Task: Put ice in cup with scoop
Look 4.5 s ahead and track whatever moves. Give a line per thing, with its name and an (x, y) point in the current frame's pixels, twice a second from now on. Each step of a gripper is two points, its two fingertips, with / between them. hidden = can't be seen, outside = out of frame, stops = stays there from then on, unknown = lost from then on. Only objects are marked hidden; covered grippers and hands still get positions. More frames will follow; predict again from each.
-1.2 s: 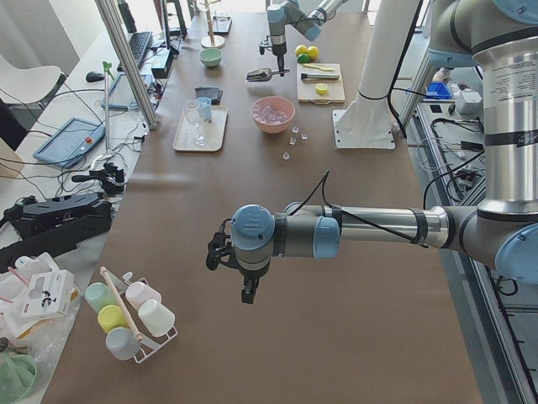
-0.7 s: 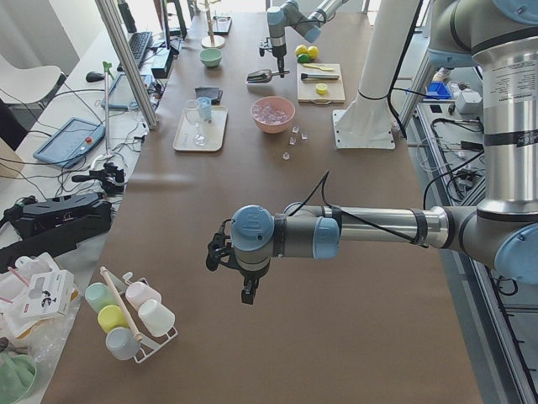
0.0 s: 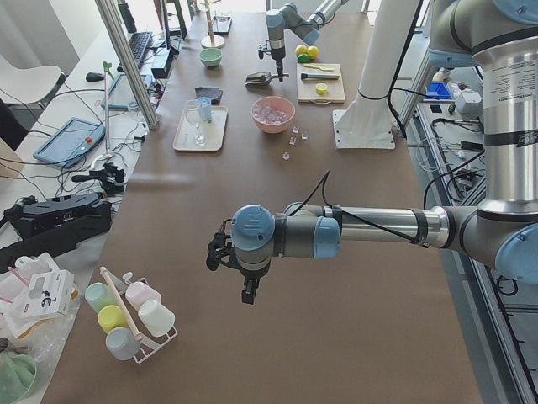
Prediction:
robot's left gripper: (251, 295)/(259, 264) (252, 296)/(259, 265) (252, 298)/(259, 267) (254, 300)/(260, 268) (254, 299)/(260, 268) (254, 300)/(261, 268) (255, 301)/(261, 269) (257, 303)/(262, 271) (261, 305)/(265, 272) (263, 307)/(266, 274)
robot's right gripper: (287, 83)/(287, 78) (287, 83)/(286, 74) (283, 77)/(282, 68) (276, 54)/(276, 45) (277, 30)/(276, 22) (280, 16)/(278, 9) stops

